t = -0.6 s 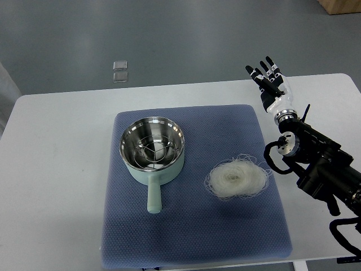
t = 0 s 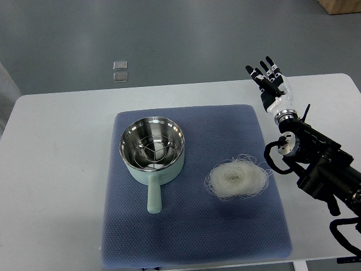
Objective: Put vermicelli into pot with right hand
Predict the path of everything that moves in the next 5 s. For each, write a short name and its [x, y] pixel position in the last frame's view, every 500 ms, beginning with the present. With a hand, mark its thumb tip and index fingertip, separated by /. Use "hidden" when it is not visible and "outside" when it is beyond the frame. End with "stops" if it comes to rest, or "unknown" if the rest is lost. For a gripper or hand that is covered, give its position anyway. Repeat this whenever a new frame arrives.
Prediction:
white vermicelli bundle: [237, 178] [237, 178] [237, 178] [237, 178] [237, 178] [237, 178] [237, 178] [236, 178] [234, 179] [233, 179] [232, 168]
white and black robot hand: [247, 67]/[267, 58] [248, 65]/[268, 55] [248, 63]/[268, 51] [247, 83]/[255, 67] [246, 116]/[233, 94] [245, 149]/[211, 121] [253, 175]/[213, 148] [255, 192]/[215, 164] [249, 196]/[212, 169] [245, 197]/[211, 171] [239, 182]/[213, 162]

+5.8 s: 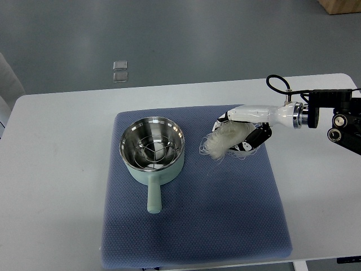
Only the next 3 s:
white vermicelli bundle: [230, 138] [190, 129] [150, 120] [149, 132] [148, 143] stops
white and black robot hand: [231, 148]/[213, 130] [192, 141]/[173, 121] [152, 133]/[134, 112] [155, 136]/[130, 109] [158, 140]/[126, 107] [170, 87]/[160, 42] [227, 54]/[243, 30]

